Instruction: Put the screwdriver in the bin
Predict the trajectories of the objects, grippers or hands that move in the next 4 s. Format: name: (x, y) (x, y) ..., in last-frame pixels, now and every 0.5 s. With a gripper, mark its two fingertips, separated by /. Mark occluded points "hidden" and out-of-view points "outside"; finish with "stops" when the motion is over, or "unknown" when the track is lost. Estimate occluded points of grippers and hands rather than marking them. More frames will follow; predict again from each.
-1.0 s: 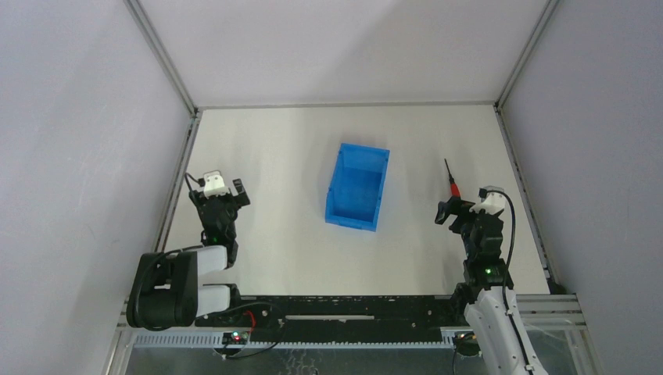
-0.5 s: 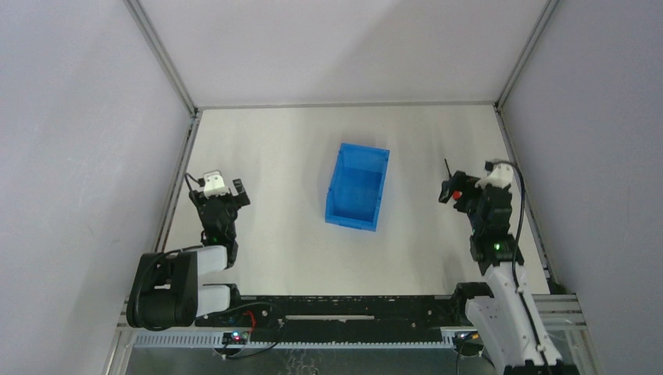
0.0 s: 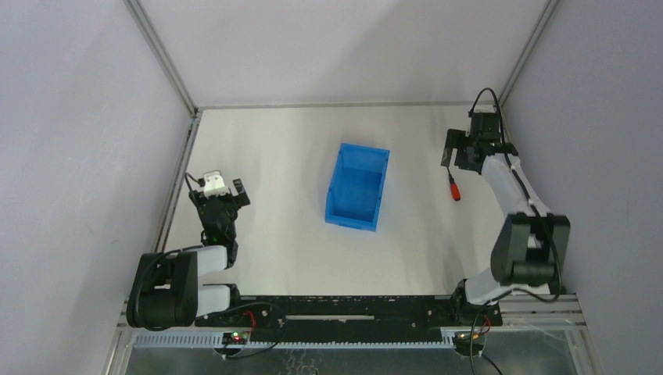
red-handled screwdriver: (453, 182) (453, 181) (457, 172) (437, 143) (375, 146) (359, 183) (359, 193) stops
right gripper: (443, 166)/(461, 168) (447, 187)/(459, 188) (452, 182)/(461, 183) (428, 154)/(435, 158) (369, 158)/(376, 162) (355, 192)/(363, 194) (353, 194)/(364, 196) (352, 173)/(369, 175) (425, 159)/(441, 162)

